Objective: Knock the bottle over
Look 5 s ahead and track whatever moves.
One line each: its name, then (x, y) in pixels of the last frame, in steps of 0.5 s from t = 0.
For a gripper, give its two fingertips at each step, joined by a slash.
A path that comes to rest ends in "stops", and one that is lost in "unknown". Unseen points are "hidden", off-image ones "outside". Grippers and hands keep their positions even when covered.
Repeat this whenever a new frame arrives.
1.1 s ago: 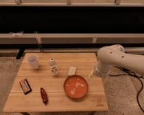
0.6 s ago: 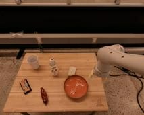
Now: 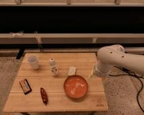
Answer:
small white bottle: (54, 67) (54, 67) (54, 67) (54, 67) (54, 67) (54, 67) (54, 67) (54, 67) (53, 67) (52, 68) (50, 70)
robot's right gripper: (88, 79)/(103, 82) (88, 79)/(103, 82) (88, 79)/(103, 82) (82, 77)/(96, 78) (71, 73)/(83, 71) (61, 70)/(72, 65) (52, 69)/(63, 63) (48, 66)/(59, 60) (48, 68)/(58, 62) (44, 74)/(54, 68) (42, 76)/(52, 70)

